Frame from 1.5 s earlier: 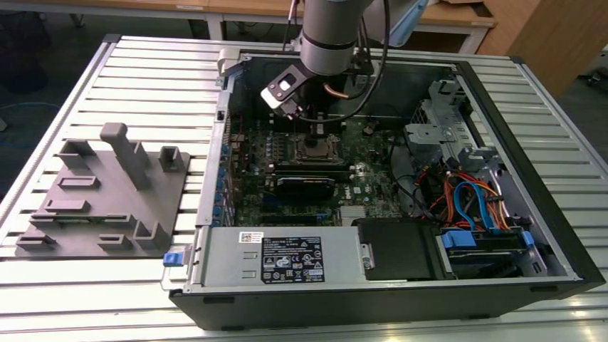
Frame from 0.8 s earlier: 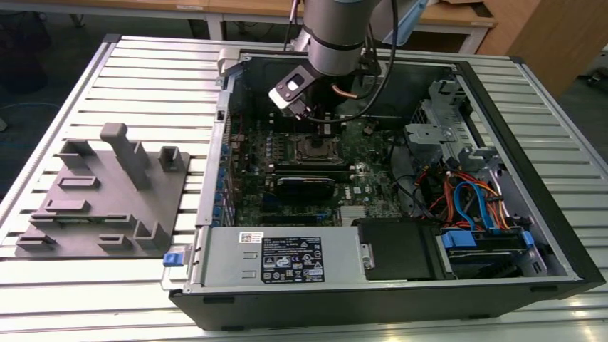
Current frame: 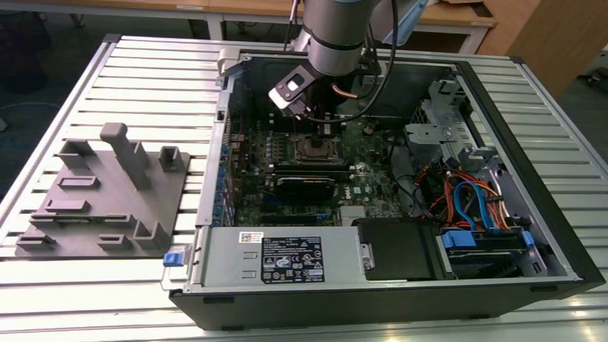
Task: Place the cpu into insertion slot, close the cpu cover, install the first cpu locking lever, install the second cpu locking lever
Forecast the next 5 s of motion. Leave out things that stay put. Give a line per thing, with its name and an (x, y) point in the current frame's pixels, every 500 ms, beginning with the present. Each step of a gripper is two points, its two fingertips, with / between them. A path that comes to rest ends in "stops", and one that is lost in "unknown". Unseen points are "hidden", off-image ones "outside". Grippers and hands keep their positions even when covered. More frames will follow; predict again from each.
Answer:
gripper: (316, 148)/(316, 148) (316, 148)/(316, 148) (316, 146)/(316, 146) (317, 142)/(317, 142) (317, 138)/(317, 138) (318, 134)/(318, 134) stops

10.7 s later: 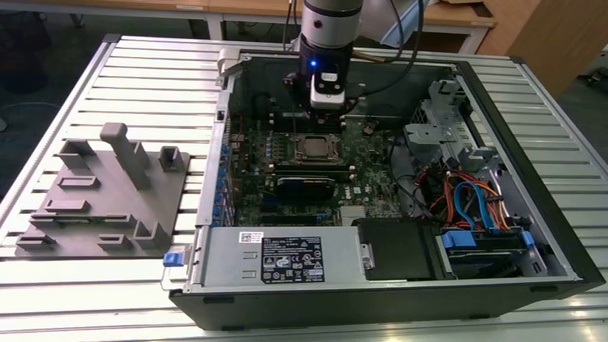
gripper: (314, 134)/(314, 134) (314, 134)/(314, 134) (314, 134)/(314, 134) (314, 134)/(314, 134) (314, 134)/(314, 134) (314, 134)/(314, 134) (310, 134)/(310, 134) (307, 134)/(307, 134) (307, 135)/(307, 135) (300, 135)/(300, 135) (296, 134)/(296, 134)

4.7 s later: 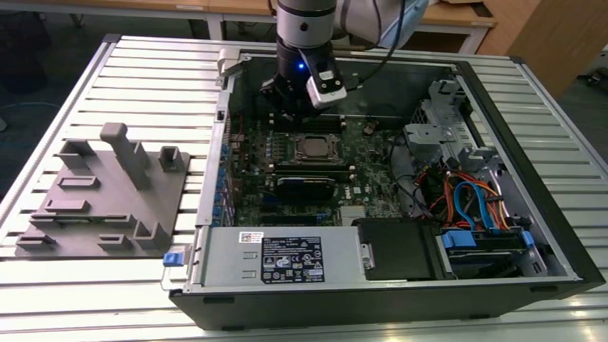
gripper: (298, 135)/(298, 134) (294, 134)/(294, 134) (293, 134)/(293, 134) (292, 133)/(292, 133) (291, 131)/(291, 131) (290, 129)/(290, 129) (290, 128)/(290, 128) (289, 126)/(289, 126) stops

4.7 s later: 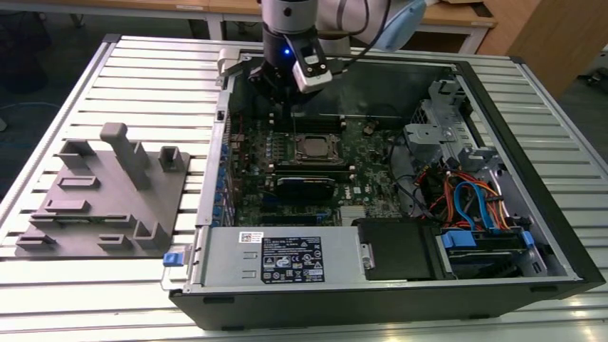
metal cpu locking lever: (295, 120) (295, 120) (295, 120) (295, 120) (295, 120) (297, 120) (301, 121) (307, 124) stops
gripper: (287, 123)/(287, 123) (287, 122)/(287, 122) (287, 121)/(287, 121) (288, 120)/(288, 120) (290, 120)/(290, 120) (292, 120)/(292, 120) (296, 120)/(296, 120) stops

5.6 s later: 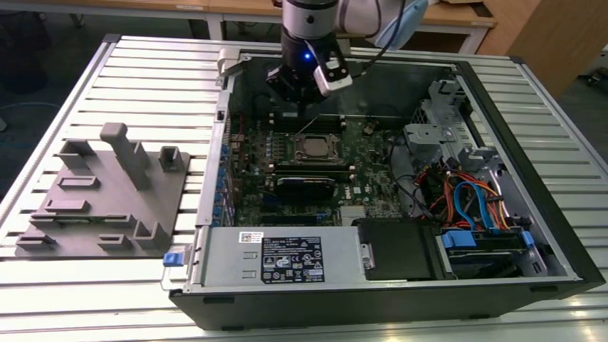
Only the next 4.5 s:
gripper: (301, 120)/(301, 120) (302, 122)/(302, 122) (305, 122)/(304, 122) (307, 123)/(306, 123) (308, 123)/(308, 123) (311, 123)/(311, 123) (313, 124)/(313, 124) (316, 124)/(316, 124) stops

